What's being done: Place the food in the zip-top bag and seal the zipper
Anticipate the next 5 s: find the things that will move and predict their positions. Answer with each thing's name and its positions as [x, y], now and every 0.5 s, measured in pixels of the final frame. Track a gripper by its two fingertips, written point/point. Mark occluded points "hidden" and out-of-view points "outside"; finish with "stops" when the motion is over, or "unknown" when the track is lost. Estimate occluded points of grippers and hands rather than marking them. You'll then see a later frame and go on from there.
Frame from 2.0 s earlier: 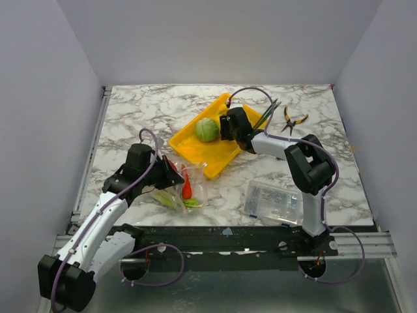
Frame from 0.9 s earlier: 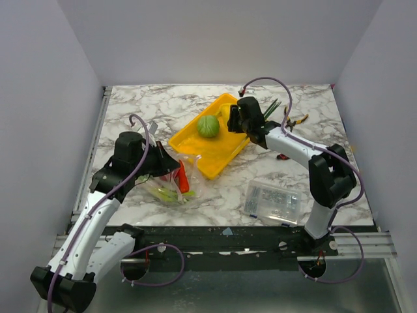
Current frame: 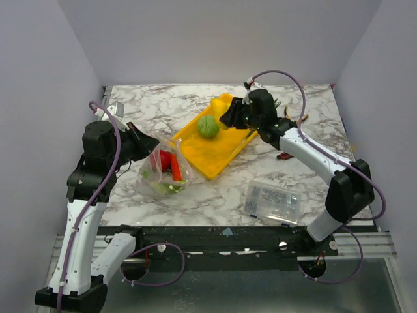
clear zip-top bag: [164, 168] [168, 170] [169, 165] [162, 162] [150, 160] [152, 170] [154, 168] [160, 169] [162, 168] stops
yellow oval fruit: [221, 112] [169, 138] [171, 152] [161, 161] [143, 167] [146, 177] [151, 183] [156, 183] stops
orange-red carrot: [175, 168] [179, 167] [181, 162] [171, 159] [152, 157] [155, 165] [156, 163] [163, 164] [165, 166] stops
green celery stalk: [158, 185] [163, 183] [165, 180] [160, 180] [150, 181] [152, 188] [159, 186] [171, 184] stops
robot's left gripper: [157, 140]/[157, 140] [160, 137]/[160, 137] [159, 136]/[159, 136] [156, 134]/[157, 134] [132, 138]/[133, 138] [149, 157]/[150, 157] [142, 145]/[142, 145] [143, 146]/[143, 146] [144, 146]/[144, 146] [146, 146]/[146, 146] [147, 145]/[147, 145]
robot's right gripper: [222, 119]/[230, 119] [180, 145]/[184, 140] [175, 154]/[185, 145] [184, 157]/[198, 149] [169, 141]/[169, 141] [153, 149]/[153, 149] [147, 140]/[148, 140] [163, 125]/[177, 120] [222, 98]/[240, 97] [234, 114]/[249, 109] [235, 117]/[246, 112]

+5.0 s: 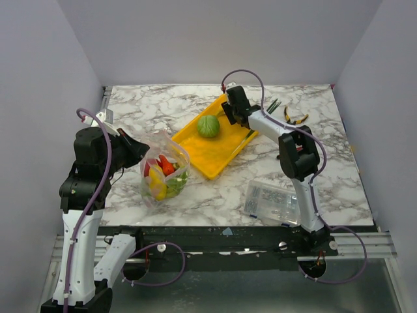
bunch of bananas: [235, 115] [226, 112] [217, 109] [205, 128] [211, 136] [214, 136] [222, 139] stops
green cabbage: [208, 126] [207, 126] [207, 125] hidden [211, 120] stops
robot's left gripper: [147, 145]/[147, 145] [147, 146]/[147, 145] [147, 145]/[148, 145] [139, 147]/[139, 147] [138, 147]/[138, 146] [143, 146]/[143, 146] [143, 147]/[143, 147] [144, 148]/[144, 148] [146, 149]/[147, 149] stops
robot's right gripper: [235, 117]/[246, 112] [239, 116]/[243, 115] [222, 119]/[227, 119] [210, 139]/[215, 139] [215, 151]/[220, 150] [224, 140]/[227, 136] [228, 139]/[237, 121] [210, 113]/[232, 117] [221, 127]/[231, 145] [222, 129]/[228, 145] [222, 133]/[224, 139]

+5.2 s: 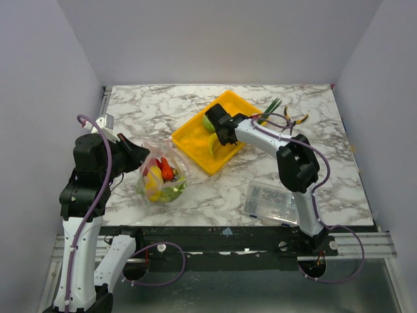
bunch of bananas: [220, 140] [211, 121] [187, 125] [170, 142] [169, 152] [166, 159] [161, 165] [159, 167] [160, 168] [162, 170] [168, 172]
robot's left gripper: [148, 149]/[148, 149] [149, 149]/[149, 149] [150, 149]/[150, 149] [151, 149]/[152, 149] [151, 150]/[152, 149] [152, 149]/[152, 149] [152, 150]/[153, 150] [151, 150]/[152, 150] [152, 151]/[153, 151] [152, 152]/[153, 151] [157, 156]/[157, 156]
robot's right gripper: [221, 133]/[223, 138] [210, 116]/[213, 120] [191, 110]/[190, 112] [172, 145]/[172, 144] [168, 150]/[169, 151] [165, 162]/[168, 161] [159, 175]/[163, 172] [156, 172]/[160, 170] [152, 172]/[166, 167] [170, 162]/[185, 149] [175, 161]/[175, 161]

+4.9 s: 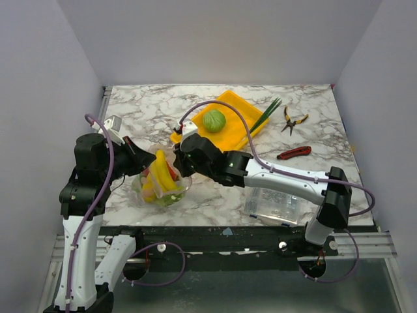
clear zip-top bag: [162, 176] [183, 175] [184, 175] [182, 172] [180, 170] [182, 169] [188, 178] [190, 182] [194, 183] [202, 177] [205, 175]
yellow oval fruit: [149, 188] hidden hidden hidden hidden hidden [181, 199] [182, 202] [183, 204] hidden hidden
bunch of bananas: [162, 171] [182, 175] [184, 170] [184, 166] [184, 165] [189, 170] [197, 178] [200, 181] [204, 180] [209, 175] [212, 172]
orange-red carrot: [170, 171] hidden hidden hidden hidden hidden hidden hidden hidden [218, 180] [218, 180]
green celery stalk: [168, 198] [187, 200] [187, 195] [184, 189] [182, 186] [182, 186] [185, 194] [186, 198] [186, 197] [186, 190] [187, 187]
purple eggplant: hidden [203, 184] [200, 179] [196, 174] [195, 173] [198, 175] [205, 184] [208, 189] [210, 192] [214, 192] [217, 192]
robot's left gripper: [154, 155]/[155, 155] [169, 157]/[169, 157] [177, 156]/[182, 158] [175, 157]/[191, 171] [180, 160]/[187, 165] [183, 163]/[184, 164] [192, 172]/[192, 172] [193, 177]/[194, 177] [187, 163]/[192, 170] [165, 156]/[179, 167] [176, 160]/[184, 166]
robot's right gripper: [175, 163]/[175, 163] [185, 155]/[185, 155] [188, 148]/[188, 148] [186, 142]/[186, 142] [183, 140]/[183, 140] [202, 129]/[222, 120] [211, 156]/[212, 135] [213, 157]/[210, 140] [212, 149]/[212, 148] [218, 145]/[218, 144] [218, 146]/[218, 145]

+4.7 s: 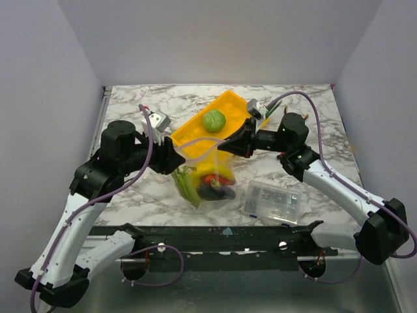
clear zip-top bag: [205, 175] [205, 175] [206, 176] [206, 175] [206, 174] [209, 169] [211, 166] [207, 173] [204, 178] [201, 183] [197, 185]
bunch of bananas: [212, 172] [212, 172] [212, 173] [212, 173] [212, 172] [218, 167] [221, 164] [217, 170] [213, 175] [209, 181] [207, 181]
orange-red carrot: [218, 180] [218, 180] [218, 181] [218, 181] [219, 180] [223, 175] [227, 171] [223, 178] [219, 184] [215, 190] [214, 190]
green celery stalk: [186, 186] [188, 188] [191, 191] [190, 190] [187, 188] [189, 182] [190, 180] [187, 187] [183, 193] [178, 199] [177, 202]
purple eggplant: [216, 192] [217, 192] [217, 193] [217, 193] [217, 191] [222, 184] [227, 181] [224, 187] [220, 193] [216, 198] [214, 197]
robot's left gripper: [177, 154]/[185, 159] [176, 162]/[186, 171] [193, 168]/[201, 178] [191, 168]/[201, 181] [192, 151]/[201, 160] [205, 144]/[209, 149] [200, 131]/[216, 154] [207, 151]/[208, 152] [201, 167]/[201, 168] [201, 170]/[201, 170] [213, 151]/[218, 160]
robot's right gripper: [218, 146]/[218, 145] [218, 147]/[218, 146] [218, 146]/[218, 145] [218, 146]/[218, 146] [217, 145]/[217, 145] [218, 143]/[218, 142] [219, 143]/[219, 143] [216, 147]/[216, 146] [218, 160]/[218, 153] [217, 157]/[217, 157] [216, 159]/[216, 159]

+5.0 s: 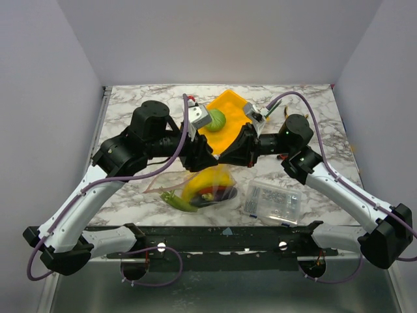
robot's left gripper: [212, 151]/[218, 161] [219, 154]/[219, 156] [215, 154]/[216, 156] [211, 156]/[212, 157] [212, 156]/[213, 158] [198, 160]/[205, 170] [200, 165]/[200, 165] [199, 166]/[199, 166] stops
robot's right gripper: [216, 159]/[216, 159] [216, 159]/[216, 159] [219, 155]/[219, 155] [216, 168]/[214, 154] [208, 165]/[208, 165] [208, 163]/[208, 163] [208, 157]/[207, 148] [205, 155]/[205, 151] [203, 153]/[202, 152] [195, 163]/[195, 163] [201, 165]/[200, 157]

